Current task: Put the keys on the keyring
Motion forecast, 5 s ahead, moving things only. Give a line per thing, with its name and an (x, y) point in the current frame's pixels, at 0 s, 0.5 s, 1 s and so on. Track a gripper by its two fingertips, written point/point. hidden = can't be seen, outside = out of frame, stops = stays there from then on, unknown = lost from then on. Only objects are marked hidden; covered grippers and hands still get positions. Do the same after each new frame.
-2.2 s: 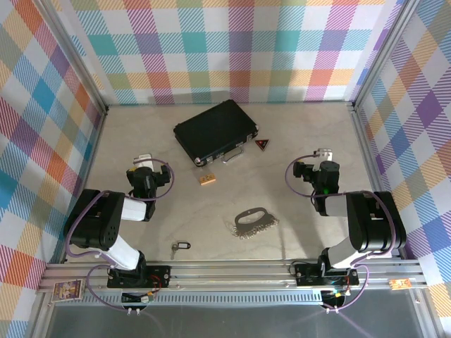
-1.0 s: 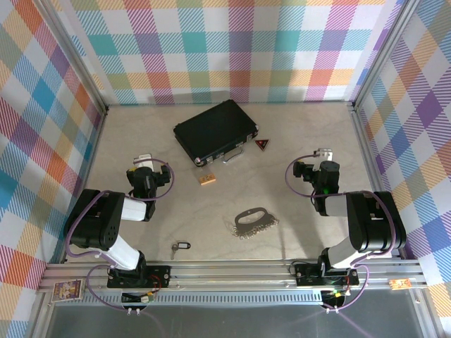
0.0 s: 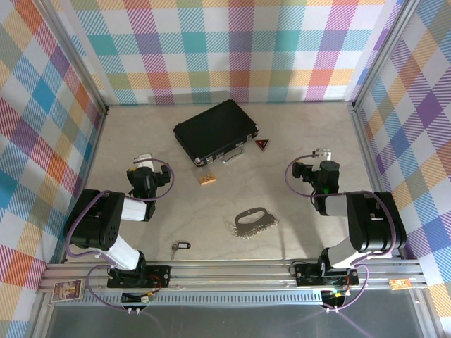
robot's left gripper: (137, 168)/(161, 164) (131, 160)/(155, 153) (190, 189)/(210, 192) (220, 221)/(234, 226) (226, 222)/(235, 225) (227, 225)/(235, 226) (229, 227)/(234, 228) (231, 228)/(236, 229) stops
robot's right gripper: (299, 161)/(322, 162) (295, 151)/(320, 152) (272, 176)/(295, 177) (266, 201)/(285, 204) (265, 205)/(283, 208) stops

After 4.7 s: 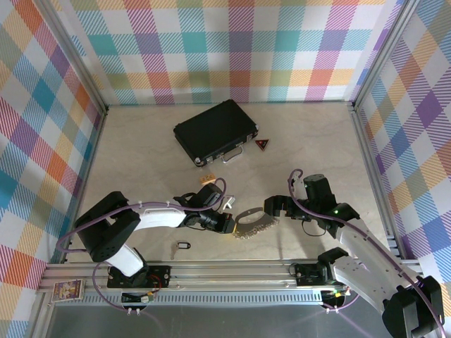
metal key holder plate with rings: (254, 223) (254, 220) (226, 221) (243, 205) (237, 207) (234, 214) (241, 216) stops
robot's left gripper: (234, 229)/(235, 229) (235, 223)/(235, 223) (234, 207)/(235, 207) (232, 195)/(232, 196) (236, 190)/(236, 191) (235, 196)/(235, 197) (236, 199)/(236, 199) stops
robot's right gripper: (264, 206)/(282, 208) (264, 205)/(281, 205) (262, 202)/(271, 196) (257, 204)/(259, 199) (247, 210)/(249, 200) (252, 209)/(252, 197) (249, 209)/(249, 198) (245, 211)/(244, 201) (242, 210)/(241, 202) (248, 210)/(248, 198) (243, 207)/(244, 194)

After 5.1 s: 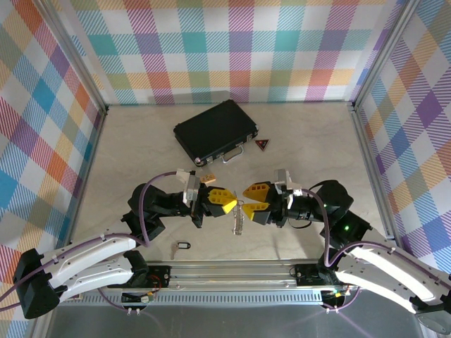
metal key holder plate with rings: (237, 214) (238, 213) (238, 215) (235, 216) (233, 220) (233, 218) (233, 217) (231, 218) (230, 220) (226, 224) (232, 218)
robot's left gripper: (236, 200)/(236, 200) (236, 200)/(236, 201) (236, 200)/(236, 200) (233, 195)/(234, 204) (222, 193)/(225, 204) (228, 207)/(229, 214) (231, 210)/(232, 214) (232, 213)/(232, 214) (231, 211)/(231, 212) (224, 210)/(224, 210) (227, 205)/(227, 206)
robot's right gripper: (243, 206)/(243, 195) (240, 205)/(240, 200) (240, 204)/(240, 204) (241, 202)/(241, 202) (239, 203)/(239, 203) (236, 212)/(236, 212) (236, 213)/(236, 213) (236, 214)/(236, 214) (234, 218)/(236, 209) (243, 222)/(245, 205) (237, 220)/(238, 206)

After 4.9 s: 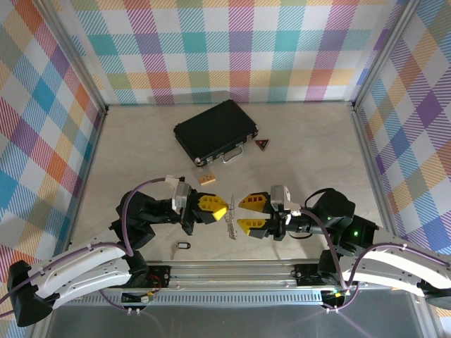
metal key holder plate with rings: (231, 218) (234, 216) (232, 219) (231, 221) (230, 223) (237, 225) (233, 225) (230, 228) (231, 225) (232, 223) (232, 219)
robot's left gripper: (227, 206)/(227, 206) (230, 204)/(230, 205) (231, 204)/(231, 205) (229, 207)/(229, 207) (230, 208)/(230, 209) (228, 203)/(229, 213) (223, 201)/(224, 218) (226, 204)/(228, 223) (231, 211)/(231, 217) (231, 214)/(231, 215) (230, 210)/(230, 210)
robot's right gripper: (238, 221)/(239, 207) (236, 215)/(237, 206) (234, 210)/(234, 207) (233, 209)/(233, 209) (234, 211)/(234, 211) (239, 216)/(239, 216) (235, 218)/(235, 218) (235, 220)/(235, 220) (235, 219)/(235, 219) (234, 217)/(234, 217) (240, 224)/(243, 210)

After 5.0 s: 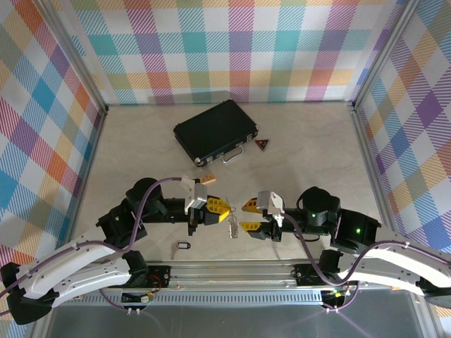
robot's left gripper: (230, 210)/(230, 210) (231, 210)/(231, 210) (231, 210)/(231, 211) (230, 211)/(230, 212) (229, 211)/(229, 212) (228, 214)/(228, 215) (228, 216)/(228, 219) (228, 213)/(228, 224) (230, 216)/(230, 221) (229, 218)/(229, 218) (227, 211)/(227, 212)
robot's right gripper: (240, 224)/(242, 210) (240, 219)/(241, 209) (233, 215)/(234, 208) (233, 211)/(233, 211) (232, 211)/(232, 211) (232, 214)/(232, 214) (235, 218)/(235, 218) (235, 218)/(235, 218) (233, 219)/(233, 219) (233, 219)/(233, 219) (235, 217)/(241, 193)

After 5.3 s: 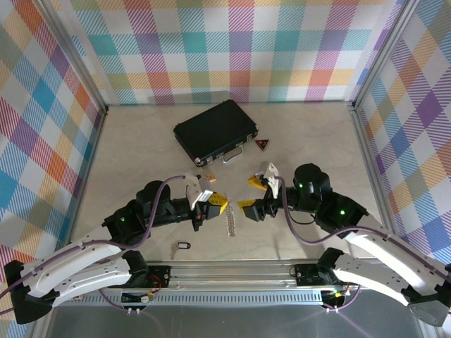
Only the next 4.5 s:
metal key holder plate with rings: (229, 215) (213, 203) (198, 192) (182, 180) (176, 178) (175, 181) (172, 180) (171, 180) (176, 181) (180, 183)
key with black tag: (180, 248) (180, 248) (180, 248) (180, 248) (180, 248) (180, 248) (180, 248) (185, 247) (208, 242) (232, 237)
robot's left gripper: (227, 201)/(227, 202) (204, 175)/(204, 175) (184, 167)/(184, 168) (173, 165)/(173, 165) (166, 166)/(167, 166) (164, 166)/(164, 166) (163, 166)/(163, 166) (163, 167)/(163, 167) (165, 167)/(166, 167) (175, 171)/(175, 171)
robot's right gripper: (238, 204)/(247, 184) (229, 208)/(238, 194) (208, 226)/(217, 217) (184, 235)/(193, 230) (177, 241)/(184, 237) (174, 244)/(181, 241) (175, 244)/(180, 242) (178, 243)/(180, 243) (192, 240)/(192, 240) (236, 228)/(236, 228)

